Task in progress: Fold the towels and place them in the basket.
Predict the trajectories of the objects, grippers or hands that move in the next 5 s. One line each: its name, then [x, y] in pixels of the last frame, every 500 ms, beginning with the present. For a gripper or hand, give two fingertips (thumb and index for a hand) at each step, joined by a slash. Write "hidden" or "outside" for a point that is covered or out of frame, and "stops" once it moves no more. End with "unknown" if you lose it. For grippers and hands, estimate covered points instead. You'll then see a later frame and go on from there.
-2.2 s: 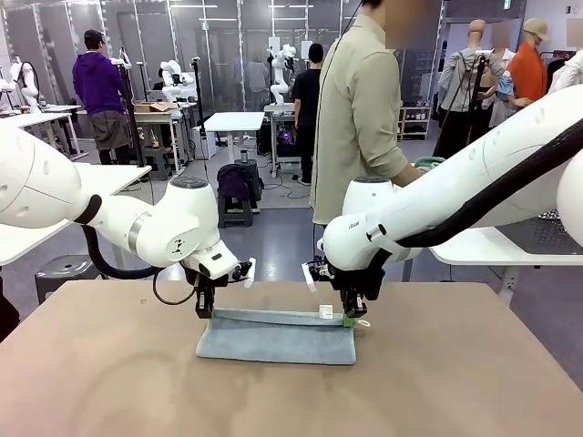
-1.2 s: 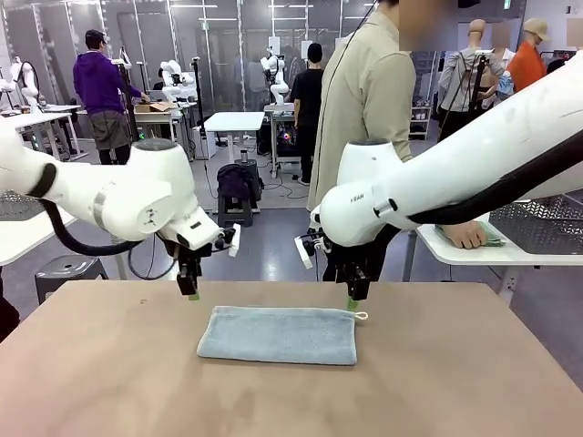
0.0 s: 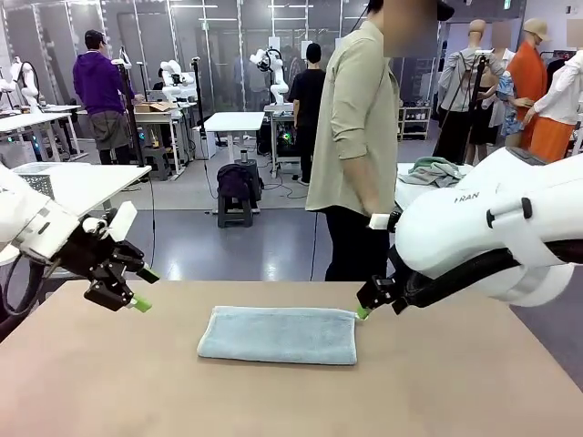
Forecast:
light blue towel: [279, 335] [279, 335] [279, 335] [279, 335] [279, 335] [279, 335] [279, 335] [279, 335] [279, 335] [281, 335] [303, 335]
blue-grey towel: [430, 174] [430, 174] [430, 174] [430, 174] [430, 174] [431, 171] [433, 163] [433, 152] [418, 166] [419, 171] [419, 178]
hand on the left: [384, 228]/[379, 237] [378, 231]/[368, 239] outside outside outside outside [401, 194]/[399, 204] [429, 160]/[430, 171] [427, 152]/[430, 161] [432, 141]/[435, 148] [439, 149]/[442, 157]
hand on the right: outside outside outside outside [436, 173]/[444, 172] [437, 167]/[446, 163] [435, 142]/[442, 140] [423, 114]/[426, 120] [416, 130]/[421, 136] [431, 135]/[443, 137] [426, 134]/[431, 140]
robot's left gripper: [147, 309]/[157, 281] [141, 318]/[156, 295] stops
robot's right gripper: [394, 311]/[361, 313] [394, 308]/[362, 312] [389, 330]/[354, 325] [380, 333]/[344, 323] [373, 329]/[340, 319] [361, 335]/[329, 325] [355, 341]/[329, 334] [350, 340]/[334, 336] [344, 337]/[342, 337] [345, 337]/[343, 336] [369, 319]/[367, 318]

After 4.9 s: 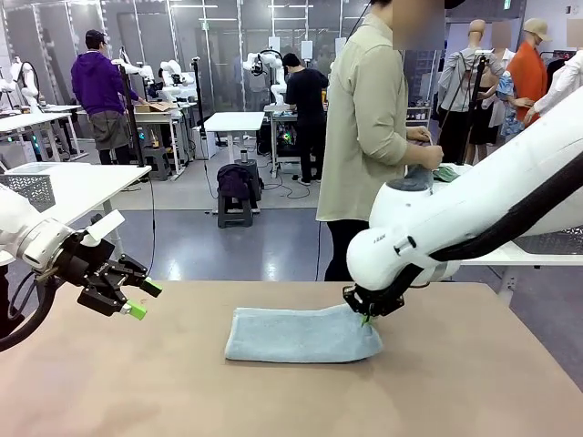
light blue towel: [303, 335] [302, 335] [281, 331] [272, 331] stops
robot's right gripper: [366, 324]/[364, 323] [352, 305]/[350, 305] [308, 285]/[305, 285] [259, 304]/[257, 304] [255, 319]/[244, 317] [248, 313]/[231, 310] [286, 301]/[263, 298] [326, 306]/[301, 302] stops

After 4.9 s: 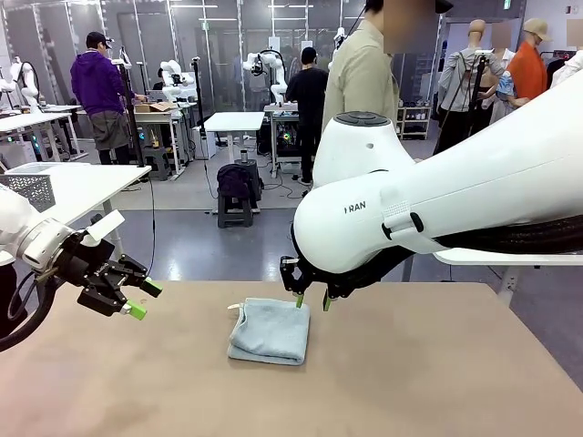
light blue towel: [271, 331] [271, 331] [271, 331] [271, 331] [271, 331] [271, 331] [271, 331] [279, 332] [338, 336] [414, 334] [450, 329]
blue-grey towel: hidden hidden hidden hidden hidden [433, 171] hidden hidden hidden [463, 224] [464, 224]
hand on the left: outside outside outside outside outside outside outside outside outside [445, 235]/[443, 245] [424, 236]/[419, 246]
robot's right gripper: [324, 307]/[300, 303] [324, 309]/[300, 304] [320, 319]/[299, 313] [322, 320]/[302, 313] [316, 326]/[297, 319] [310, 333]/[295, 328] [304, 333]/[300, 331] [306, 331]/[305, 331] [363, 326]/[361, 326] [454, 323]/[452, 323] [481, 311]/[479, 311]

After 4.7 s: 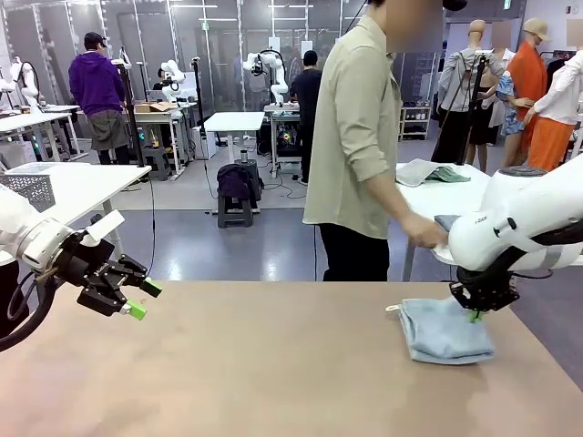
light blue towel: [445, 331] [452, 328] [460, 324] stops
green towel: [446, 174] [446, 174] [446, 174] [443, 164] [439, 148] [414, 157] [348, 215] [294, 240] [271, 239] [275, 352] [278, 372]
hand on the left: [445, 235]/[443, 245] [409, 237]/[403, 246] [373, 239]/[364, 247] [369, 239]/[359, 248] [379, 230]/[371, 239] [397, 187]/[393, 200] [346, 182]/[342, 194] [260, 200]/[254, 208] [209, 178]/[200, 187] [224, 284]/[220, 294] [227, 294]/[224, 306]
hand on the right: outside outside [428, 178]/[438, 175] [436, 145]/[444, 141] [443, 108]/[449, 103] [421, 117]/[427, 119] [366, 165]/[369, 177] [331, 191]/[335, 199] [334, 182]/[343, 188] [338, 295]/[345, 302] [341, 296]/[349, 307]
robot's left gripper: [144, 317]/[159, 295] [144, 317]/[160, 295] [144, 317]/[160, 295] [144, 317]/[160, 295] [144, 317]/[160, 295] [144, 317]/[160, 295] [144, 317]/[160, 295] [144, 317]/[160, 295] [144, 316]/[159, 294] [115, 279]/[127, 259] [99, 270]/[111, 250]
robot's right gripper: [473, 320]/[471, 320] [487, 308]/[480, 307] [499, 305]/[472, 304] [504, 292]/[466, 291] [480, 292]/[427, 291] [468, 278]/[412, 272] [467, 278]/[412, 270] [467, 277]/[412, 270] [468, 276]/[412, 268] [490, 221]/[432, 209] [503, 202]/[445, 189]

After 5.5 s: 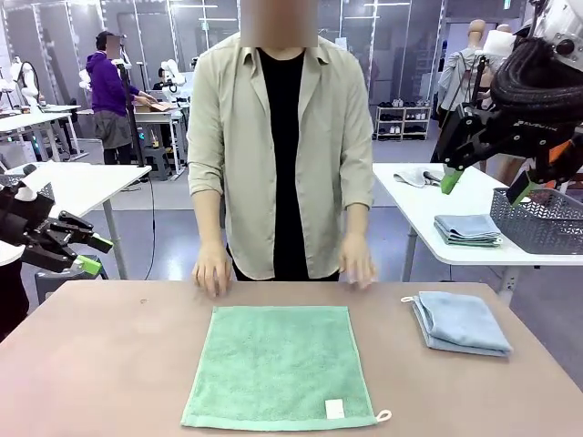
light grey towel: [415, 176] hidden hidden hidden hidden hidden hidden hidden [420, 161] [413, 165] [405, 169]
hand on the left: [227, 280]/[223, 294] [249, 277]/[245, 289] [271, 273]/[266, 284] outside outside outside outside outside [453, 130]/[456, 137] [442, 137]/[443, 145] [431, 143]/[430, 153]
hand on the right: [343, 269]/[353, 284] outside outside outside outside outside outside outside [417, 130]/[423, 134] outside outside
robot's left gripper: [99, 271]/[111, 250] [129, 265]/[141, 245] [165, 294]/[175, 273] [175, 329]/[185, 309] [169, 360]/[184, 335] [166, 364]/[177, 333] [167, 363]/[177, 333] [170, 365]/[180, 335] [176, 403]/[192, 365] [185, 430]/[200, 386] outside/[205, 397]
robot's right gripper: [503, 202]/[445, 189] [466, 207]/[414, 212] [390, 262]/[370, 290] [354, 317]/[356, 355] [352, 311]/[354, 346] [354, 323]/[361, 356] [357, 326]/[365, 359] [357, 329]/[366, 362] [359, 367]/[364, 404] [367, 389]/[371, 432] [363, 394]/outside

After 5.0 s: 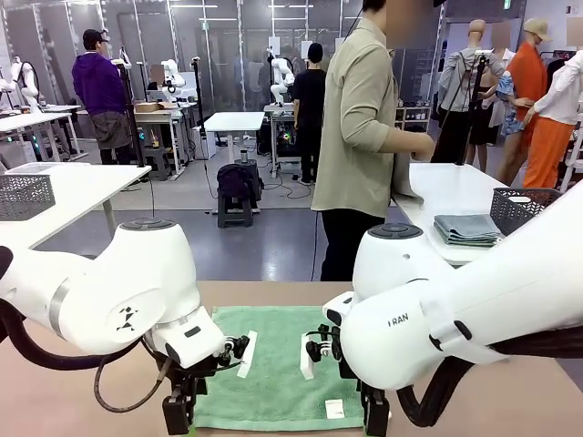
green towel: [280, 369] [280, 369] [280, 369] [280, 369] [280, 369] [281, 370] [281, 364] [278, 350] [276, 336] [275, 324] [276, 320]
light grey towel: [405, 169] [432, 168] [485, 157] [453, 194] [433, 195] [425, 193] [426, 192] hidden hidden hidden hidden
hand on the left: [431, 143]/[430, 153] [472, 141]/[469, 151] [480, 140]/[479, 150] [443, 190]/[439, 201] [416, 193]/[410, 205] [432, 182]/[427, 195] [460, 183]/[455, 194] outside outside outside outside
robot's left gripper: outside/[205, 397] outside/[201, 400] outside/[201, 400] [189, 435]/[196, 410] [197, 418]/[197, 417] [199, 418]/[199, 416] [203, 397]/[204, 396] [195, 368]/[195, 367] [199, 317]/[199, 315] [204, 298]/[204, 297] [208, 292]/[208, 291]
robot's right gripper: [363, 394]/outside [366, 401]/outside [367, 404]/outside [366, 418]/outside [366, 422]/[366, 424] [365, 421]/[365, 423] [362, 408]/[362, 410] [359, 364]/[360, 365] [358, 322]/[358, 323] [348, 292]/[348, 293] [346, 289]/[346, 290]

